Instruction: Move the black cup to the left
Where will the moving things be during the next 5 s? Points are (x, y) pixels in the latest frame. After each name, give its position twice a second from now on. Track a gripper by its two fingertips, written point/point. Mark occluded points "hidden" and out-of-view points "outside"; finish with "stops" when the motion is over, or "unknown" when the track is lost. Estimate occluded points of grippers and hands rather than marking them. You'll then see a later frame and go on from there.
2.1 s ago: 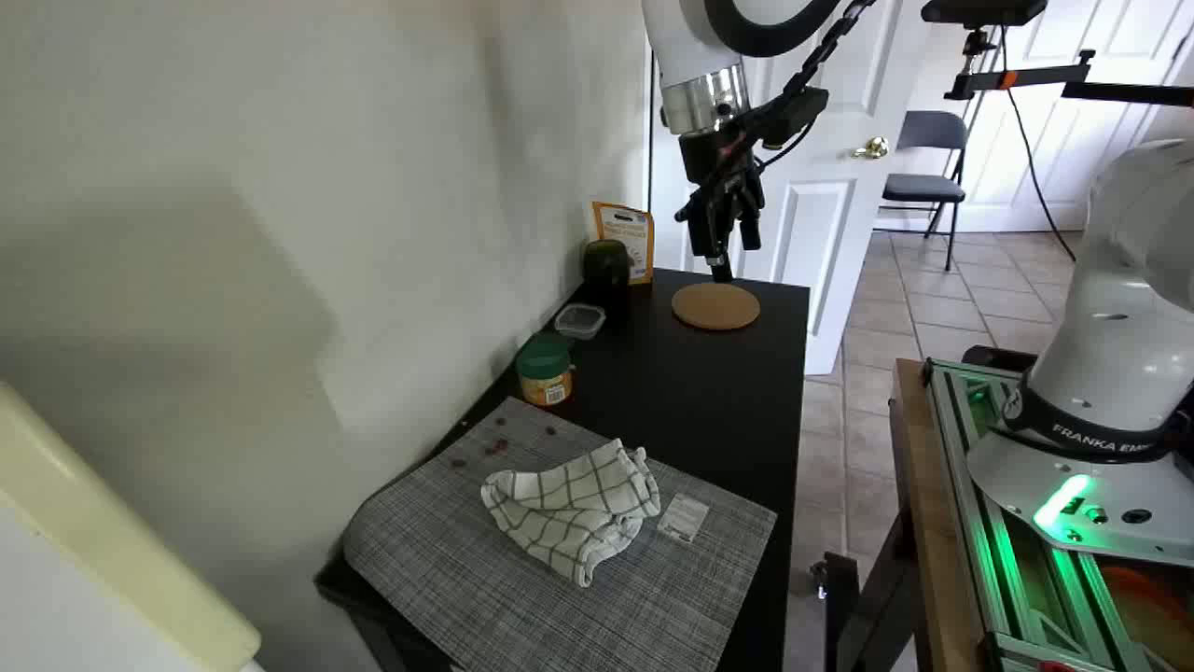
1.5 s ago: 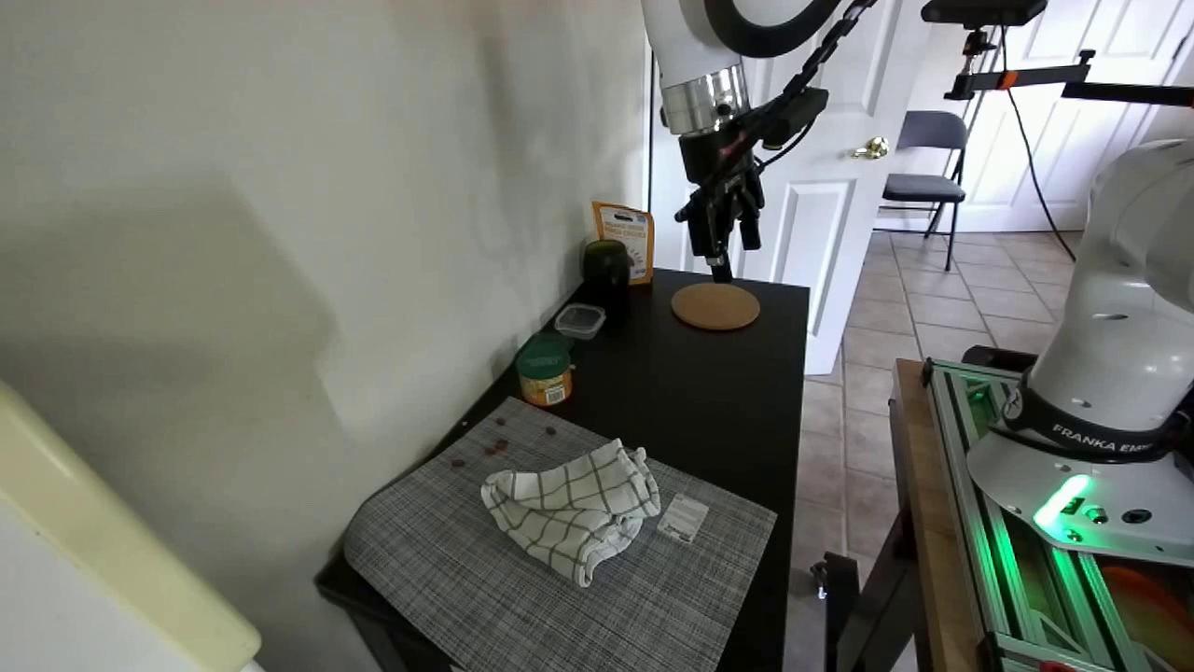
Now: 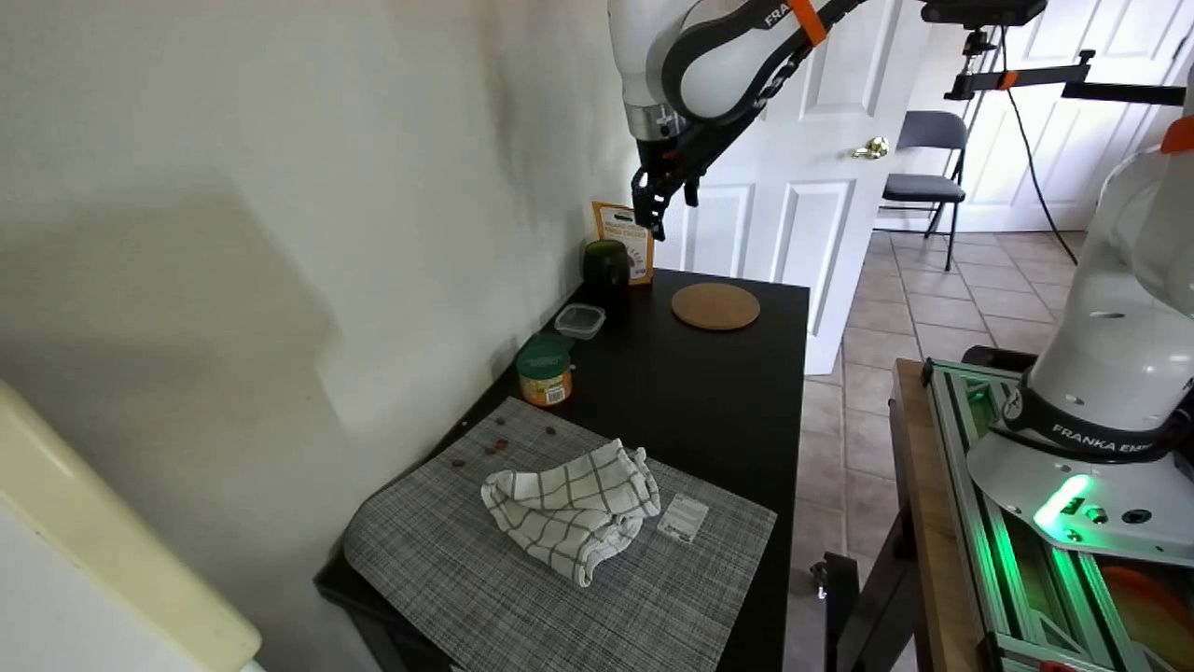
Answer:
gripper: (690, 205)/(660, 237) (660, 197)/(621, 215) (634, 240)/(593, 243) (643, 243)/(601, 247) (646, 254)/(605, 260) (636, 262)/(598, 269) (618, 271)/(600, 274) (611, 273)/(602, 274) (603, 284)/(593, 286) (619, 293)/(609, 296) (638, 285)/(628, 288)

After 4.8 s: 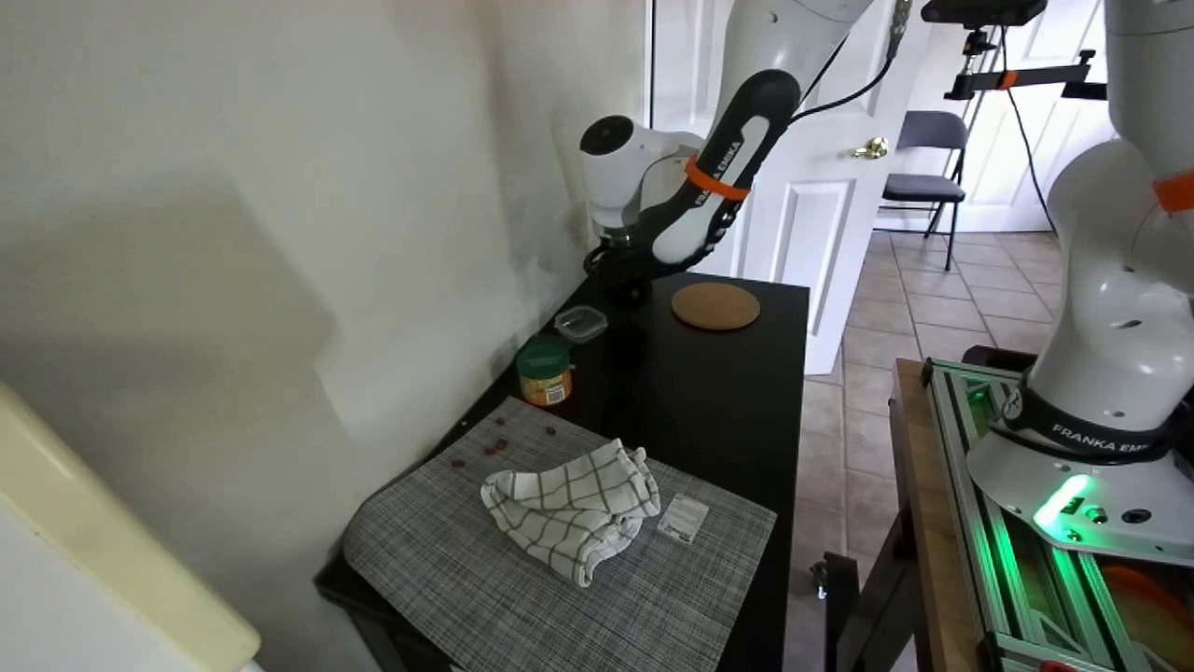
black cup: (623, 280) (613, 280) (614, 298) (617, 318) (619, 338) (652, 353) (666, 360) (675, 364) (680, 367) stops
gripper: (637, 289)/(627, 291) (630, 289)/(619, 292) (631, 314)/(620, 317) (638, 317)/(627, 321) (650, 352)/(640, 359) (684, 375)/(676, 382) (706, 352)/(697, 357) (711, 362)/(703, 367) (718, 378)/(711, 383) (723, 372)/(706, 384) (728, 354)/(699, 376)

